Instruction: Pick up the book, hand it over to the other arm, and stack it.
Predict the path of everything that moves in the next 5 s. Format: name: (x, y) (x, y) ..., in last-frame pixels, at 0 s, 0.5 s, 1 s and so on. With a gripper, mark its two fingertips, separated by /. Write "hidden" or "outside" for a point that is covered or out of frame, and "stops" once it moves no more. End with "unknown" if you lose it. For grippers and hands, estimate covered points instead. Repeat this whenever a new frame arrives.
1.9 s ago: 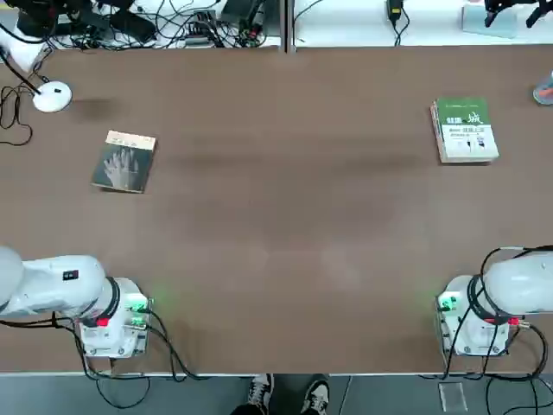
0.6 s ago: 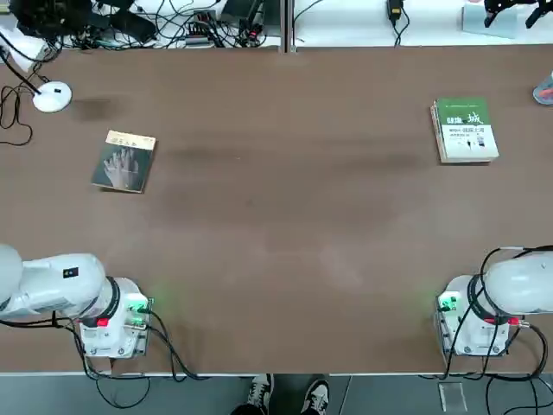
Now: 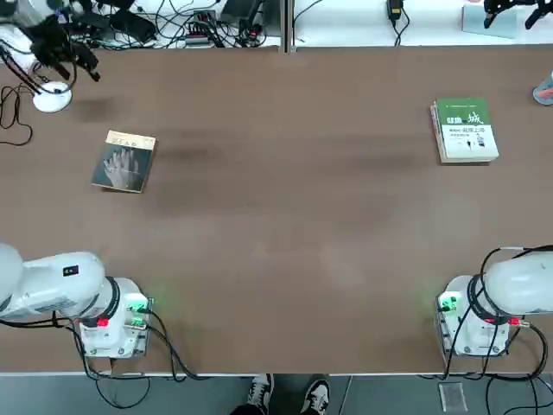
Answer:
left gripper: (97, 79)/(67, 77) (98, 107)/(72, 108) (96, 121)/(73, 121) (95, 128)/(75, 126) (94, 140)/(76, 138) (95, 149)/(79, 149) (98, 156)/(83, 157) (99, 159)/(86, 162) (98, 157)/(86, 159) (98, 155)/(86, 157) (99, 152)/(88, 154)

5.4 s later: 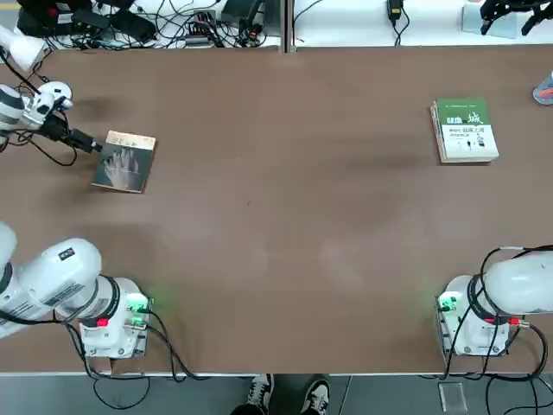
left gripper: (101, 149)/(90, 152) (108, 154)/(98, 156) (112, 156)/(104, 157) (112, 152)/(106, 155) (112, 149)/(108, 155) (114, 145)/(109, 152) (116, 145)/(111, 152) (118, 146)/(113, 152) (119, 147)/(114, 152) stops

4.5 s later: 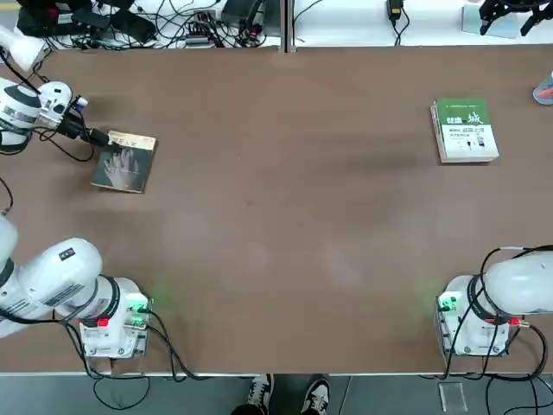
book with hand on cover: (124, 162) (125, 163) (128, 163) (129, 163) (130, 164) (129, 162) (131, 150) (143, 131) (162, 111) (185, 95) (213, 84)
left gripper: (119, 147)/(116, 150) (119, 147)/(117, 150) (118, 147)/(116, 150) (118, 147)/(115, 149) (118, 146)/(115, 149) (116, 142)/(114, 145) (119, 129)/(117, 131) (131, 108)/(129, 110) (149, 86)/(147, 89) (172, 69)/(170, 71) (199, 57)/(196, 60)
right gripper: (482, 34)/(524, 34) (482, 34)/(524, 34) (482, 34)/(524, 34) (482, 34)/(523, 34) (482, 35)/(523, 35) (482, 35)/(523, 35) (482, 35)/(522, 35) (479, 34)/(519, 35) (473, 34)/(512, 38) (460, 36)/(494, 46) (440, 42)/(466, 62)

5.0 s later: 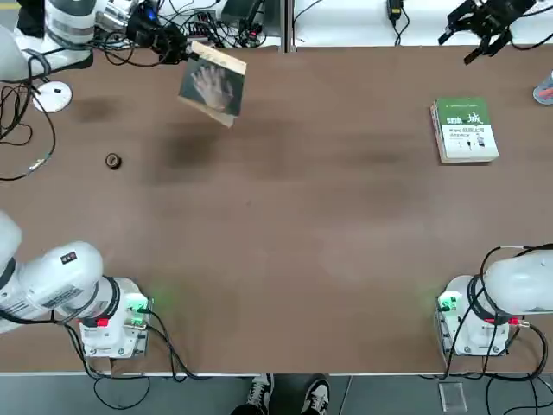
book with hand on cover: (213, 84) (236, 78) (262, 81) (290, 86) (310, 87) (322, 77) (332, 67) (344, 64) (349, 62) (354, 62) (359, 63)
left gripper: (199, 57)/(196, 60) (221, 51)/(219, 54) (247, 54)/(245, 57) (275, 60)/(273, 63) (294, 60)/(291, 63) (305, 49)/(302, 52) (313, 41)/(310, 44) (324, 39)/(321, 42) (328, 38)/(325, 41) (332, 39)/(330, 42) (337, 40)/(334, 42)
right gripper: (440, 42)/(466, 62) (440, 51)/(459, 73) (439, 44)/(451, 72) (437, 48)/(446, 77) (430, 57)/(437, 84) (421, 57)/(423, 85) (413, 46)/(410, 77) (406, 49)/(402, 81) (404, 57)/(400, 87) (407, 57)/(401, 86) (409, 56)/(402, 85)

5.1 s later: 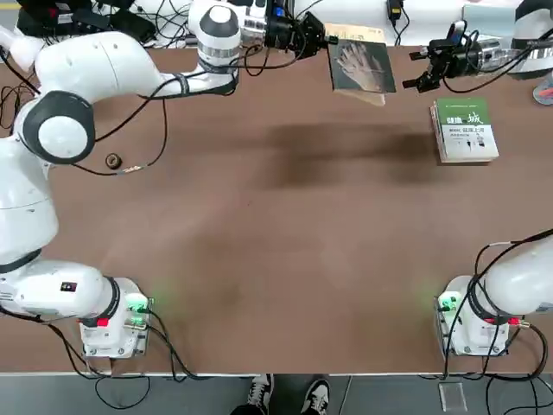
right gripper: (410, 56)/(403, 85) (408, 61)/(400, 88) (404, 61)/(396, 90) (400, 63)/(393, 91) (395, 66)/(391, 93) (394, 68)/(391, 94) (389, 72)/(389, 97) (381, 73)/(388, 102) (375, 72)/(386, 101) (371, 74)/(385, 99) (374, 78)/(384, 94)

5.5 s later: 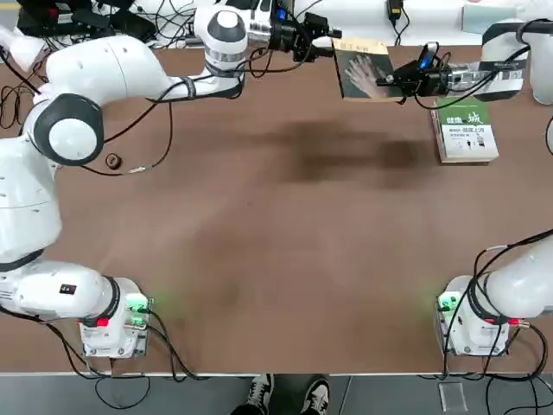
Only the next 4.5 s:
book with hand on cover: (367, 70) (372, 74) (393, 77) (414, 80) (435, 86) (456, 93) (474, 96) (485, 100) (487, 106) (488, 109)
left gripper: (341, 35)/(334, 54) (341, 31)/(334, 53) (322, 32)/(310, 49) (303, 35)/(288, 48) (284, 43)/(267, 50) (265, 51)/(245, 53) (254, 52)/(233, 51) (240, 50)/(218, 48) (221, 51)/(196, 48) (205, 54)/(178, 49)
right gripper: (377, 82)/(383, 90) (385, 82)/(390, 90) (406, 84)/(411, 92) (427, 88)/(432, 95) (448, 94)/(453, 101) (468, 100)/(473, 107) (486, 104)/(492, 110) (497, 108)/(502, 114) (499, 113)/(503, 120) (499, 118)/(503, 124)

